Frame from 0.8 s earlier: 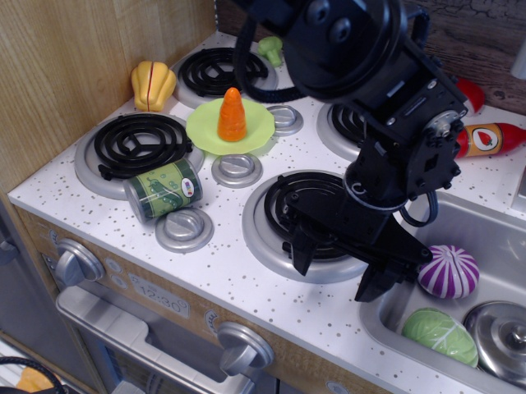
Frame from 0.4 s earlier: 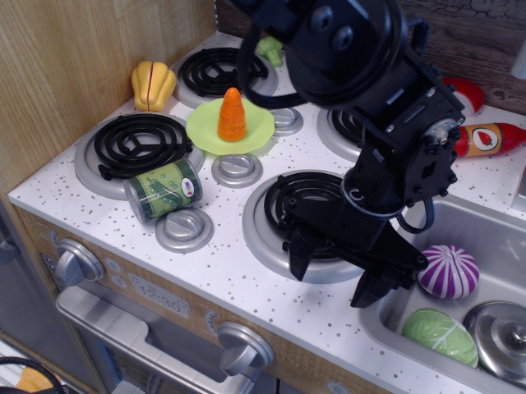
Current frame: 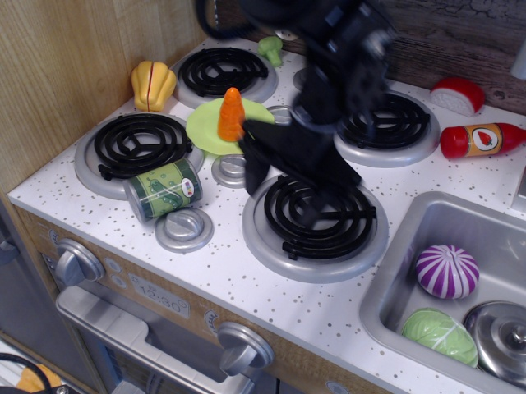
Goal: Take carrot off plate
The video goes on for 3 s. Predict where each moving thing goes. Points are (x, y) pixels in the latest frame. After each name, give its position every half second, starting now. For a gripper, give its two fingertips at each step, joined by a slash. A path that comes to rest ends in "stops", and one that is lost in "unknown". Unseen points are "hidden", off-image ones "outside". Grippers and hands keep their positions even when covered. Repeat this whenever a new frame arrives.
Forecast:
orange toy carrot: (232, 117) (232, 117) (232, 117) (232, 117) (231, 117) (255, 112) (296, 116)
black robot gripper: (251, 194)/(307, 227) (234, 159)/(281, 190) (216, 125)/(254, 153) (204, 98)/(234, 124) (219, 105)/(239, 126) (244, 101)/(265, 122) (284, 111)/(305, 127)

